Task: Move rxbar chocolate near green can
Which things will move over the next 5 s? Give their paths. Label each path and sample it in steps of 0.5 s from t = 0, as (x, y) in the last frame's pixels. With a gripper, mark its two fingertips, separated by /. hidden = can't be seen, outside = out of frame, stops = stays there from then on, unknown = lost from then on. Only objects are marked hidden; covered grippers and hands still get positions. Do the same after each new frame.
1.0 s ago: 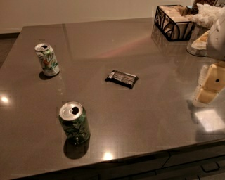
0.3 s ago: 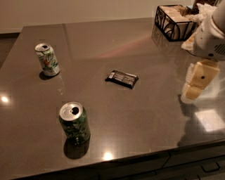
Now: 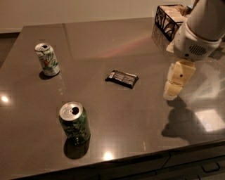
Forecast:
black rxbar chocolate bar: (122, 79) (122, 79) (122, 79) (122, 79) (122, 79) (121, 80) (120, 82) (117, 86) (110, 97) (105, 104) (102, 109)
robot gripper: (169, 98)/(171, 78) (146, 95)/(148, 76) (130, 95)/(133, 76) (124, 93)/(128, 76) (119, 92)/(124, 75) (119, 88)/(123, 76) (119, 88)/(122, 79) (116, 93)/(119, 83) (110, 103)/(112, 94) (105, 111)/(107, 101) (102, 117)/(104, 106)

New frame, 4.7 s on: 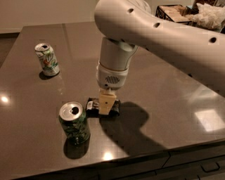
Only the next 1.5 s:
black rxbar chocolate bar: (103, 106) (101, 110) (100, 113) (100, 113)
robot gripper: (103, 114)/(105, 103) (101, 118)/(103, 107) (100, 120)/(102, 108) (100, 121)/(102, 107)

